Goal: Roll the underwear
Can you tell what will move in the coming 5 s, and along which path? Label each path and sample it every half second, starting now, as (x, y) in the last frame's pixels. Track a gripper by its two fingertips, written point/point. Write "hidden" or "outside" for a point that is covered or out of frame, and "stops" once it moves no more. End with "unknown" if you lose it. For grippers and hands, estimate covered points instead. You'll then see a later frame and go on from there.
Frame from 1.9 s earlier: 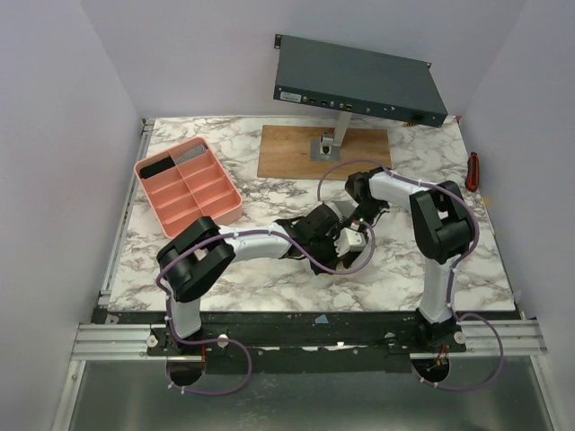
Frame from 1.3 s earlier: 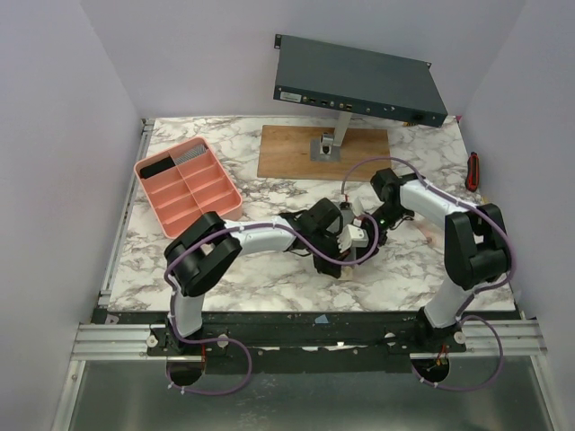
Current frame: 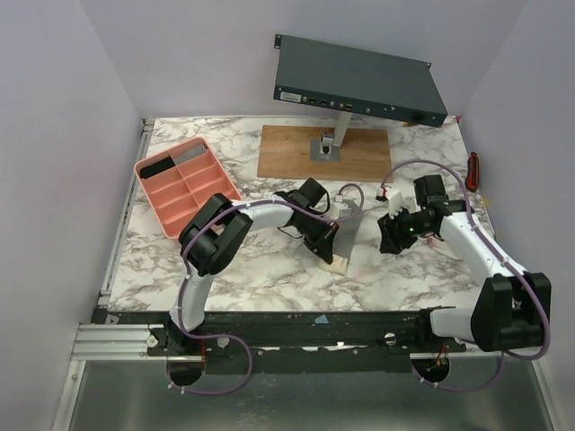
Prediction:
grey underwear with cream waistband: (343, 236) (342, 238) (341, 238) (341, 238) (341, 238) (341, 238) (345, 236) (349, 235) (350, 238) (350, 244) (353, 245)
robot's left gripper: (332, 262)/(332, 262) (331, 262)/(332, 262) (332, 262)/(333, 262) (332, 263)/(333, 263) (332, 264)/(333, 264) (329, 262)/(334, 262) (309, 233)/(318, 232) (298, 224)/(305, 228) (302, 235)/(307, 245) (331, 257)/(333, 274) (340, 262)/(342, 280)
robot's right gripper: (380, 250)/(388, 243) (362, 262)/(368, 248) (340, 271)/(344, 252) (339, 278)/(341, 259) (338, 269)/(339, 262) (339, 268)/(339, 267) (346, 268)/(347, 267) (346, 264)/(346, 263) (345, 268)/(345, 268) (348, 276)/(348, 276) (348, 276)/(348, 276)

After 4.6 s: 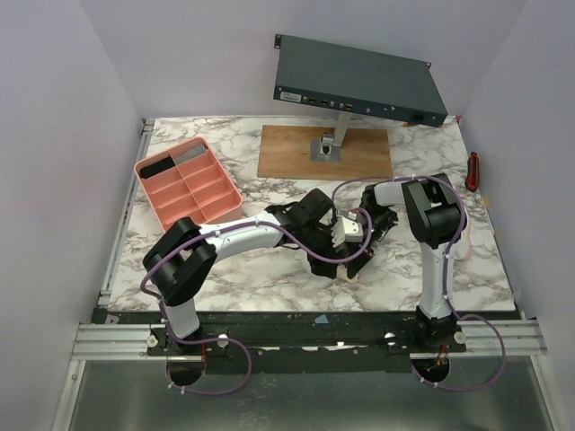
robot's left gripper: (334, 259)/(336, 277) (340, 263)/(342, 280) (342, 273)/(342, 278) (343, 277)/(343, 278) (342, 279)/(342, 280) (340, 277)/(340, 278) (342, 270)/(342, 270) (340, 265)/(341, 265) (340, 264)/(341, 264) (340, 264)/(341, 264) (336, 260)/(340, 258)
robot's right gripper: (348, 276)/(348, 276) (348, 277)/(348, 276) (348, 277)/(348, 277) (350, 276)/(351, 274) (357, 266)/(359, 263) (374, 263)/(378, 258) (383, 255)/(388, 249) (367, 258)/(374, 246) (348, 269)/(352, 250) (347, 271)/(349, 259) (345, 265)/(346, 263)

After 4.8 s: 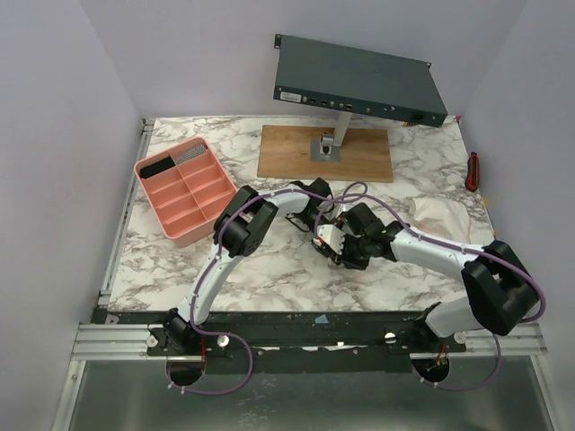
robot's left gripper: (339, 263)/(340, 263) (328, 249)/(334, 247) (305, 229)/(311, 228) (292, 234)/(297, 242) (325, 247)/(329, 264) (334, 257)/(337, 275) (336, 263)/(338, 282) (337, 273)/(338, 278) (340, 276)/(340, 278) (338, 274)/(338, 275) (332, 271)/(332, 272)
robot's right gripper: (346, 265)/(347, 263) (344, 268)/(345, 266) (346, 272)/(346, 270) (342, 273)/(342, 272) (343, 278)/(344, 277) (344, 279)/(345, 279) (345, 280)/(345, 279) (345, 280)/(345, 279) (348, 276)/(350, 275) (361, 263)/(364, 259) (366, 260)/(370, 255)

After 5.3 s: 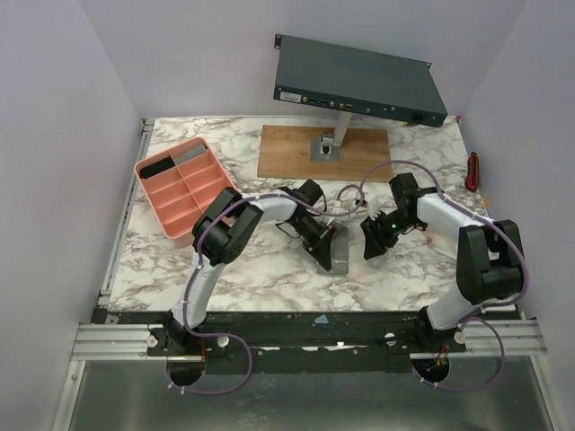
grey underwear with cream waistband: (337, 250) (335, 247) (334, 246) (332, 246) (330, 246) (328, 246) (325, 246) (329, 251) stops
robot's left gripper: (329, 268)/(330, 268) (329, 266)/(330, 266) (330, 264)/(331, 264) (330, 264)/(331, 264) (322, 259)/(327, 257) (298, 242)/(304, 240) (282, 236)/(288, 242) (311, 249)/(315, 263) (325, 257)/(327, 273) (326, 262)/(328, 277) (327, 269)/(328, 272)
robot's right gripper: (365, 256)/(370, 250) (356, 253)/(362, 240) (339, 271)/(342, 254) (337, 267)/(338, 264) (335, 266)/(335, 265) (334, 267)/(334, 267) (331, 265)/(331, 265) (331, 269)/(331, 269) stops

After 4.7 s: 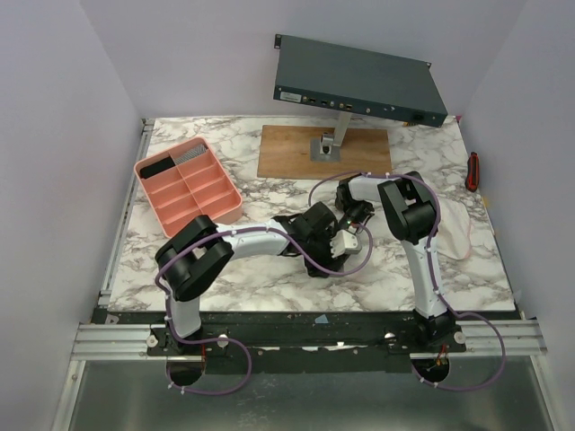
grey underwear with cream waistband: (331, 252) (328, 251) (326, 250) (323, 250) (320, 248) (317, 247) (316, 247) (315, 247) (314, 248) (313, 248) (321, 257)
robot's left gripper: (326, 264)/(328, 277) (329, 270)/(329, 271) (327, 266)/(327, 268) (321, 261)/(322, 262) (318, 257)/(319, 257) (318, 258)/(318, 258) (317, 258)/(318, 258) (313, 257)/(317, 254) (293, 236)/(298, 234) (277, 235)/(283, 240) (301, 249)/(306, 262)
robot's right gripper: (333, 273)/(333, 273) (335, 271)/(337, 271) (349, 256)/(351, 254) (356, 255)/(358, 251) (346, 249)/(350, 239) (327, 261)/(330, 245) (322, 261)/(322, 254) (320, 260)/(320, 258) (320, 261)/(320, 260) (317, 260)/(317, 259) (326, 274)/(326, 274)

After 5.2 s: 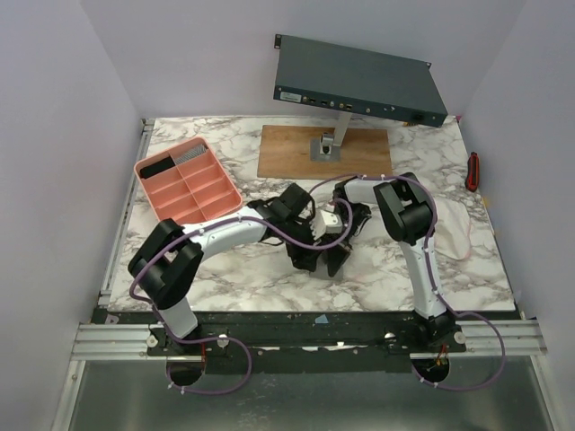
grey underwear with cream waistband: (326, 263) (328, 265) (328, 265) (328, 263) (330, 261) (327, 259) (321, 256) (320, 255) (319, 256) (317, 255) (315, 258)
robot's left gripper: (311, 255)/(316, 270) (321, 258)/(325, 275) (324, 267)/(326, 281) (327, 273)/(328, 275) (327, 267)/(328, 269) (323, 264)/(324, 265) (319, 259)/(320, 258) (317, 259)/(318, 258) (317, 260)/(318, 259) (314, 258)/(317, 256) (300, 240)/(306, 238)
robot's right gripper: (331, 275)/(331, 275) (332, 276)/(332, 275) (332, 276)/(333, 276) (336, 276)/(337, 276) (342, 265)/(346, 264) (354, 256)/(359, 251) (353, 252)/(359, 242) (330, 259)/(334, 241) (325, 268)/(327, 251) (323, 261)/(323, 259) (322, 265)/(322, 263)

